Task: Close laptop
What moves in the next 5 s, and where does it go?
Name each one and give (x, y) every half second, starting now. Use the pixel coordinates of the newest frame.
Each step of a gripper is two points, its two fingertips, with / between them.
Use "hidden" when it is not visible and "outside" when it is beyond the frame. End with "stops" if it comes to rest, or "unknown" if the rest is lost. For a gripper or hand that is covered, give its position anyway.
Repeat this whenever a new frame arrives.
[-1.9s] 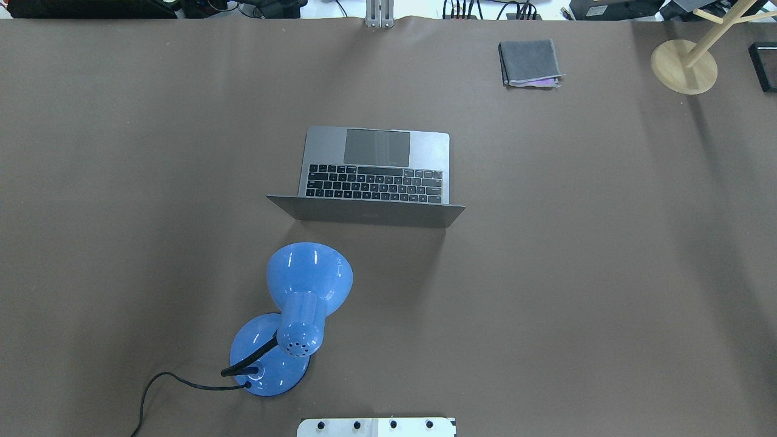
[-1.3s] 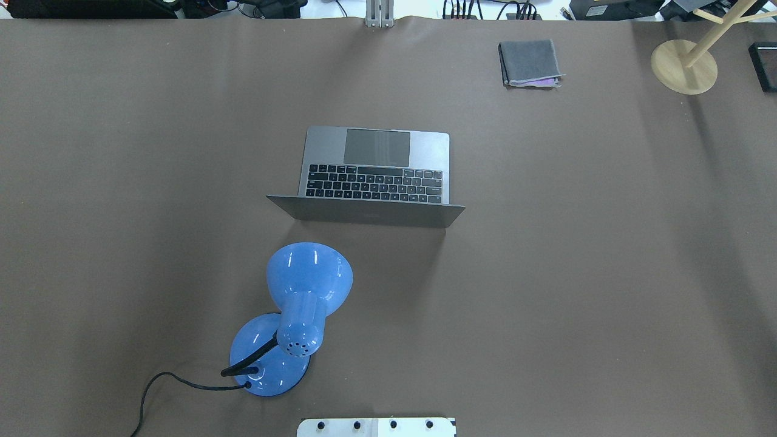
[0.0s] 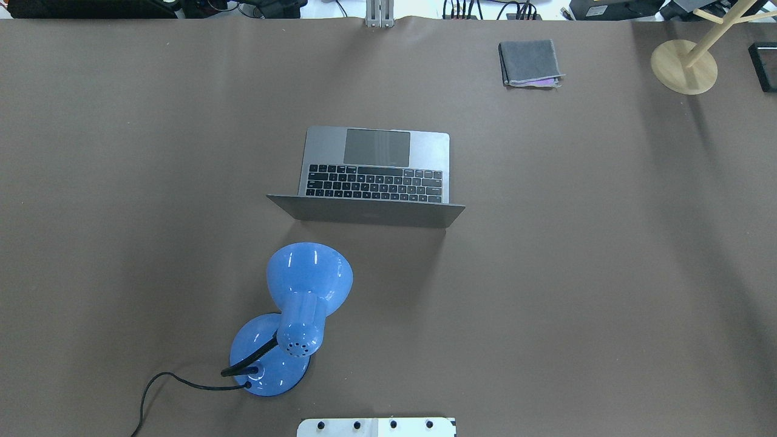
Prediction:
robot's left gripper: outside outside outside (82, 166)/(102, 177) (168, 219)/(182, 228) (221, 259)/(221, 259) (268, 255)/(268, 255) (295, 244)/(295, 244) (297, 234)/(297, 234) (301, 204)/(301, 204) (295, 183)/(295, 183)
robot's right gripper: outside (772, 168)/outside (689, 179)/(725, 176) (600, 212)/(635, 216) (552, 266)/(568, 267) (504, 291)/(504, 291) (451, 277)/(451, 277) (444, 250)/(444, 250) (447, 230)/(447, 230) (448, 221)/(448, 221) (445, 208)/(445, 208)

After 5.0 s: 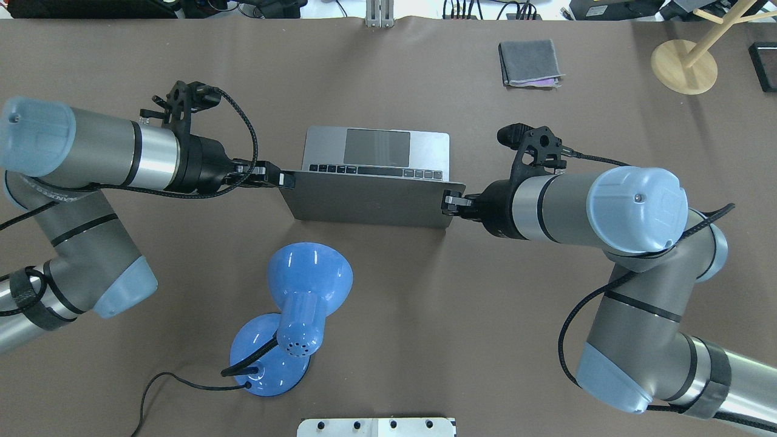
robot's left gripper: (295, 183)/(295, 183) (295, 168)/(295, 168) (299, 158)/(299, 158) (304, 142)/(304, 142) (306, 132)/(306, 132) (300, 130)/(300, 130) (303, 138)/(303, 138) (311, 135)/(311, 135) (276, 138)/(285, 138) (152, 118)/(196, 135) (9, 107)/(55, 128)
robot's right gripper: (445, 208)/(445, 208) (444, 189)/(444, 189) (448, 168)/(448, 168) (445, 161)/(445, 161) (442, 161)/(442, 161) (441, 162)/(441, 162) (445, 165)/(445, 165) (451, 147)/(451, 147) (508, 128)/(517, 129) (608, 131)/(650, 126) (756, 152)/outside

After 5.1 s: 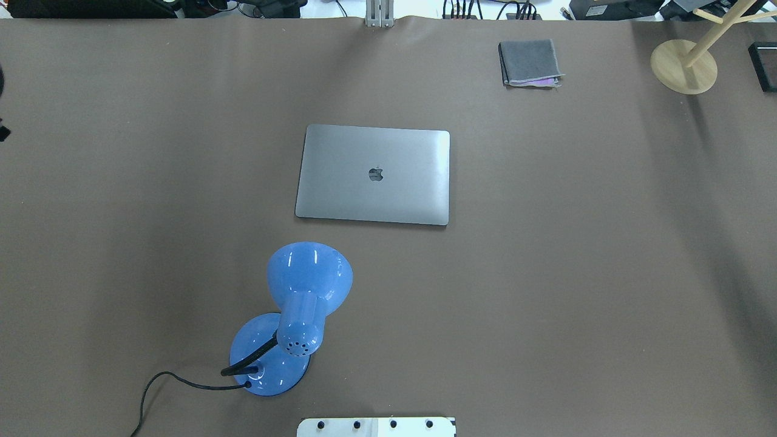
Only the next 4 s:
robot's left gripper: outside/(13, 137) outside outside outside outside stops

